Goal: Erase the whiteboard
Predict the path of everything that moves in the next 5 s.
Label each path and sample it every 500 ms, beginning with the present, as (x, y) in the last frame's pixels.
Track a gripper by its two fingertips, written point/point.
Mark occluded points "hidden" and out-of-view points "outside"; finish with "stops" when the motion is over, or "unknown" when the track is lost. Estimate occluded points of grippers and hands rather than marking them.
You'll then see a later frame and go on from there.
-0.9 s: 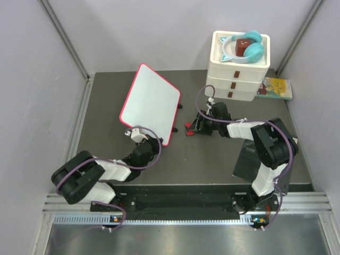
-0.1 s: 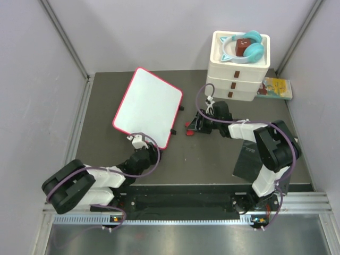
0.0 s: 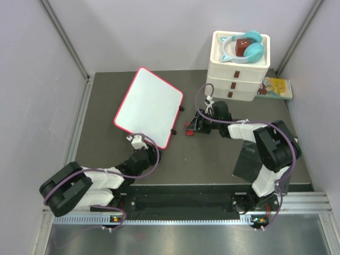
robot's left gripper: (155, 152)/(161, 151) (150, 154)/(158, 153) (149, 152)/(156, 152) (152, 151)/(152, 151) (155, 147)/(155, 147) (154, 146)/(154, 146) (153, 146)/(153, 146) (150, 153)/(150, 153) (144, 155)/(144, 155) (143, 152)/(154, 149) (154, 138)/(171, 139)
robot's right gripper: (187, 128)/(193, 130) (184, 128)/(190, 130) (178, 129)/(178, 129) (175, 128)/(175, 128) (175, 130)/(175, 130) (175, 130)/(175, 130) (174, 131)/(174, 131) (168, 134)/(168, 134) (163, 137)/(163, 137) (179, 133)/(182, 133) (204, 133)/(219, 133)

